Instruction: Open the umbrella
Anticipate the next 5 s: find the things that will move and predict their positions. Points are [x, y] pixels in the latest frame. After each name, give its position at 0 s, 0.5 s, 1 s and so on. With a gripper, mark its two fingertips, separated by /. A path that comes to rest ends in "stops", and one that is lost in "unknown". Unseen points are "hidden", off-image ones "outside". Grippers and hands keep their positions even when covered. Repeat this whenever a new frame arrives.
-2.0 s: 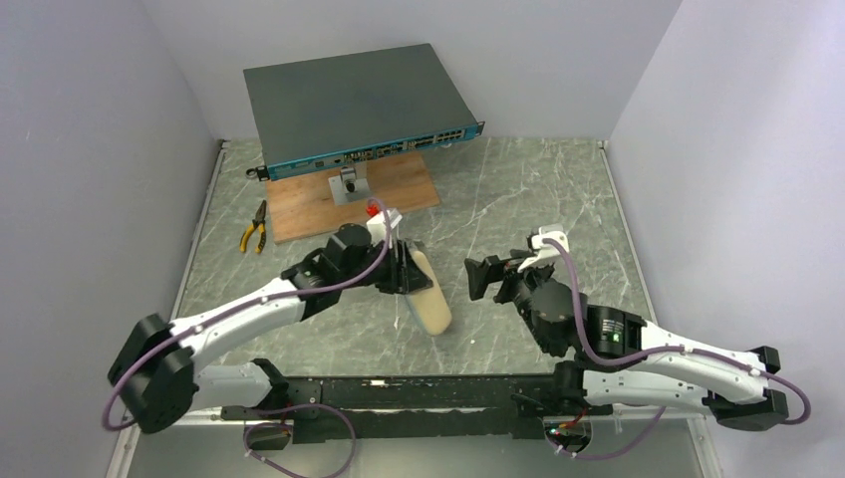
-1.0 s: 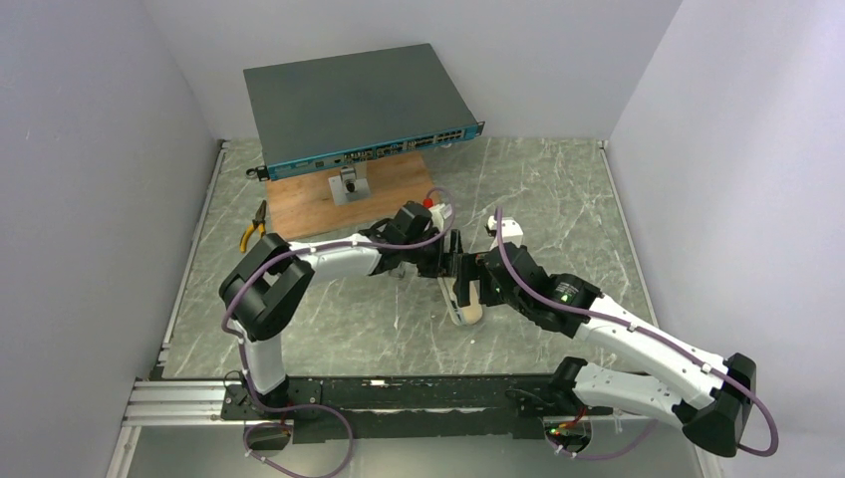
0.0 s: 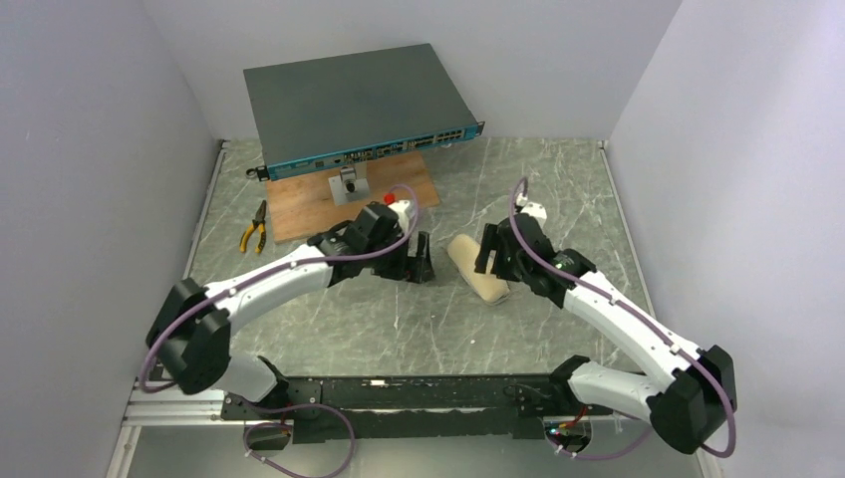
beige clamshell umbrella case: [478, 269] [477, 275] [473, 274] [473, 273] [473, 273] [472, 274] [470, 279] [470, 280] [470, 280] [467, 278] [428, 275]
beige and black folding umbrella: hidden [486, 272] hidden hidden [483, 272] [483, 273] [486, 278] [486, 279] [486, 279] [484, 275] [488, 243]
robot's left gripper: [404, 273]/[435, 277] [370, 283]/[403, 288] [363, 285]/[396, 289] [363, 282]/[397, 285] [415, 269]/[449, 267] [444, 263]/[476, 255] [453, 274]/[454, 274] [451, 276]/[452, 276] [454, 274]/[454, 274] [453, 270]/[453, 270] [419, 262]/[419, 262]
robot's right gripper: [479, 259]/[510, 265] [465, 264]/[489, 271] [417, 294]/[439, 296] [412, 284]/[443, 281] [476, 251]/[512, 258] [499, 259]/[535, 271] [482, 268]/[516, 276] [470, 281]/[502, 287] [474, 288]/[499, 289] [482, 284]/[488, 284] [484, 246]/[494, 247]

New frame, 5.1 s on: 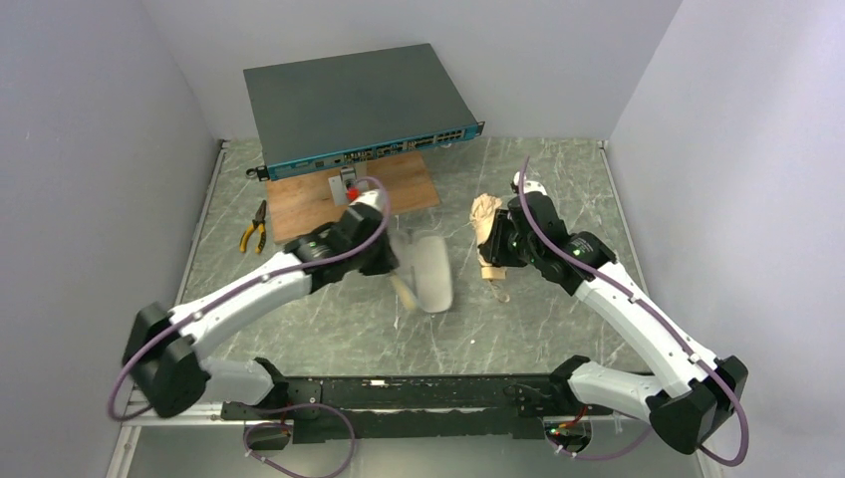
beige clamshell umbrella case: [421, 275] [326, 277] [305, 292] stops
beige and black folding umbrella: [488, 238] [480, 248] [463, 248] [434, 247] [423, 247] stops
robot's left gripper: [396, 262]/[397, 262] [284, 285]/[316, 264] [290, 276]/[321, 257] [346, 253]/[367, 256] [391, 246]/[399, 261] [406, 248]/[407, 261] [415, 254]/[415, 264] [413, 252]/[416, 264] [412, 253]/[414, 260] stops
robot's right gripper: [486, 249]/[496, 249] [479, 260]/[489, 261] [460, 263]/[468, 263] [433, 261]/[437, 259] [427, 263]/[426, 261] [428, 264]/[426, 262] [427, 264]/[426, 262] [429, 266]/[427, 264] [429, 266]/[427, 264] [429, 265]/[429, 263] [430, 259]/[434, 258]

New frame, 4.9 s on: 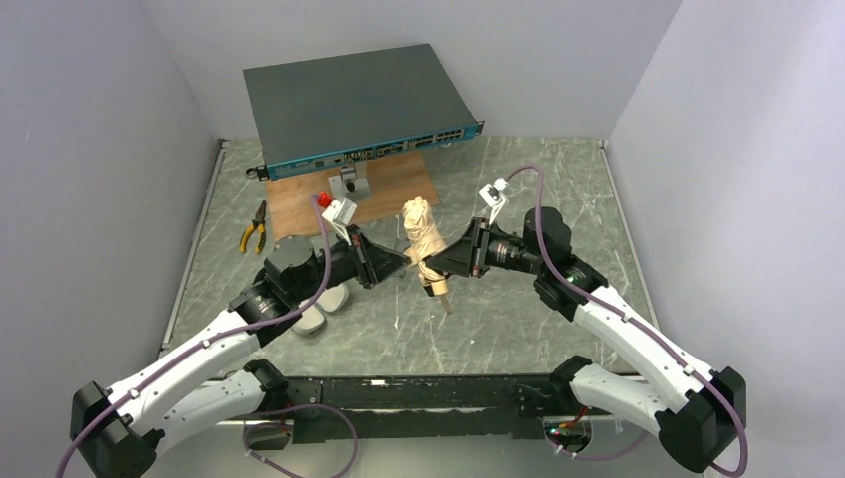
beige and black folding umbrella: [425, 246] [427, 250] [430, 252] [429, 257] stops
robot's left gripper: [410, 258]/[410, 258] [409, 264]/[409, 264] [408, 262]/[408, 262] [414, 248]/[414, 248] [410, 133]/[452, 135] [368, 243]/[403, 251] [398, 267]/[422, 285] [408, 261]/[432, 279] [416, 272]/[423, 278] [406, 275]/[412, 279] [404, 278]/[414, 286]
robot's right gripper: [430, 259]/[434, 258] [431, 264]/[436, 263] [429, 263]/[436, 262] [431, 269]/[439, 269] [432, 273]/[440, 272] [439, 273]/[447, 272] stops

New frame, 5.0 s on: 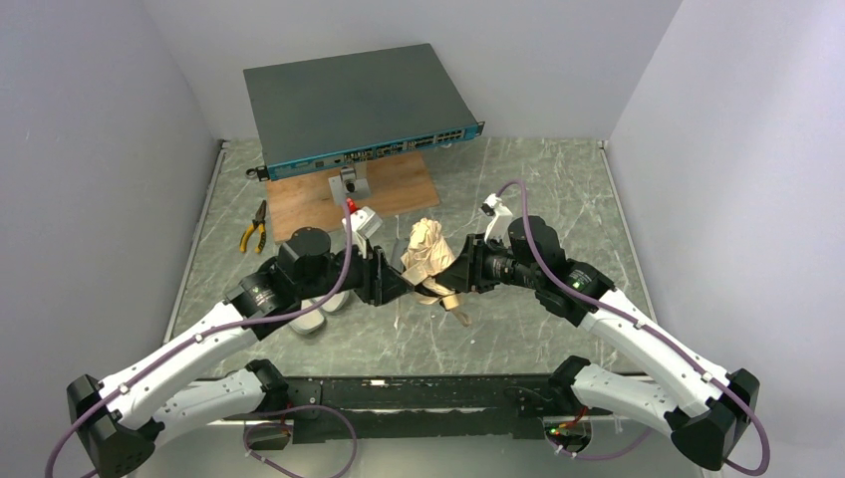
beige and black folding umbrella: [432, 261] [432, 261] [429, 268] [419, 290] [431, 262] [447, 229] [433, 246] [424, 256] [414, 256] [422, 257] [444, 274]
robot's left gripper: [405, 278]/[414, 286] [417, 269]/[419, 271] [417, 269]/[417, 269] [441, 213]/[441, 213] [468, 147]/[468, 147] [447, 111]/[447, 111] [432, 159]/[432, 159] [419, 161]/[419, 161] [419, 157]/[419, 157] [398, 147]/[406, 151] [373, 207]/[405, 204]
robot's right gripper: [440, 276]/[447, 274] [440, 276]/[447, 274] [442, 274]/[450, 272] [442, 269]/[474, 264] [445, 269]/[477, 262] [446, 270]/[476, 262] [470, 253]/[496, 248] [446, 277]/[466, 271] [436, 290]/[446, 287] [443, 287]/[452, 286] [483, 269]/[489, 274]

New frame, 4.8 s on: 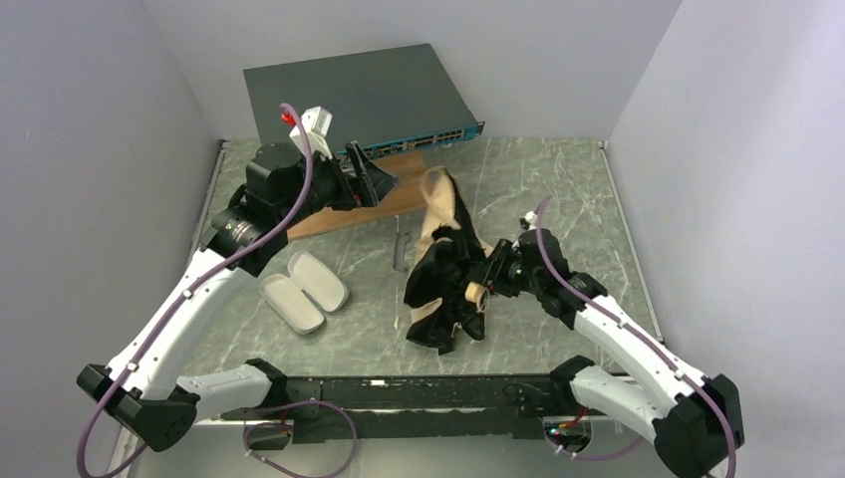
beige and black folding umbrella: [446, 268] [441, 284] [436, 294] [431, 297] [427, 290] [428, 287] [432, 287] [432, 288] [432, 288] [459, 291] [452, 284]
robot's left gripper: [366, 183]/[399, 180] [391, 269]/[422, 267] [400, 302]/[425, 295] [414, 299]/[414, 299] [378, 273]/[378, 273] [374, 282]/[410, 284] [395, 316]/[433, 325] [410, 323]/[440, 329] [412, 332]/[430, 336] [417, 332]/[433, 332] [441, 330]/[447, 324]
robot's right gripper: [471, 275]/[478, 278] [466, 272]/[471, 278] [444, 288]/[449, 293] [448, 290]/[453, 293] [472, 299]/[472, 299] [459, 302]/[473, 307] [473, 276]/[497, 282] [478, 278]/[504, 283] [480, 280]/[506, 286] [470, 276]/[492, 280] [459, 301]/[470, 308]

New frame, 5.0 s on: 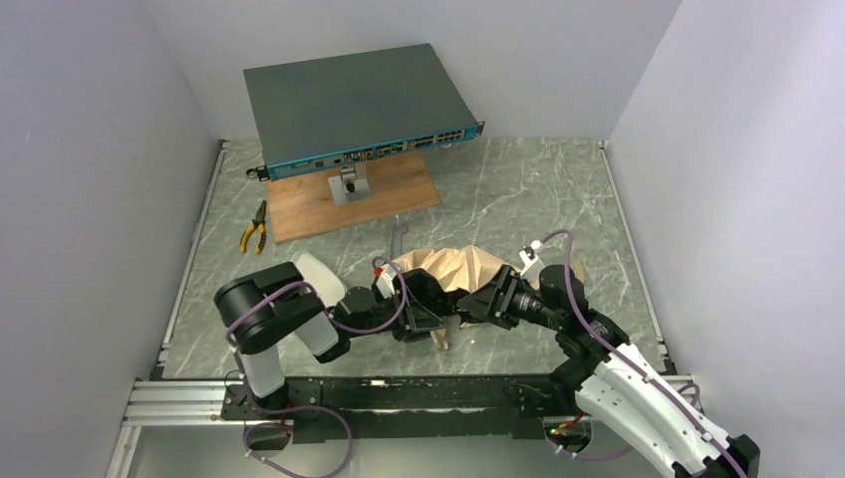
beige and black folding umbrella: [452, 284] [463, 281] [464, 285] [464, 283] [492, 243] [515, 238] [509, 245] [502, 248] [503, 243] [492, 234] [476, 210]
small grey metal wrench: [399, 239] [399, 239] [399, 239] [399, 239] [411, 233] stops
robot's left gripper: [440, 330]/[447, 324] [447, 322]/[452, 319] [452, 320]/[457, 319] [451, 326]/[458, 327] [468, 321]/[476, 327] [444, 355]/[449, 365] [429, 333]/[455, 352] [465, 319]/[483, 331] [475, 349]/[481, 353] [475, 346]/[475, 347] [473, 315]/[474, 315]
robot's right gripper: [459, 301]/[470, 308] [445, 304]/[452, 310] [441, 294]/[449, 299] [435, 293]/[442, 299] [475, 227]/[479, 233] [518, 212]/[521, 216] [507, 227]/[510, 230] [502, 234]/[505, 237] [503, 225]/[507, 228] [494, 215]/[508, 226] [482, 210]/[498, 221]

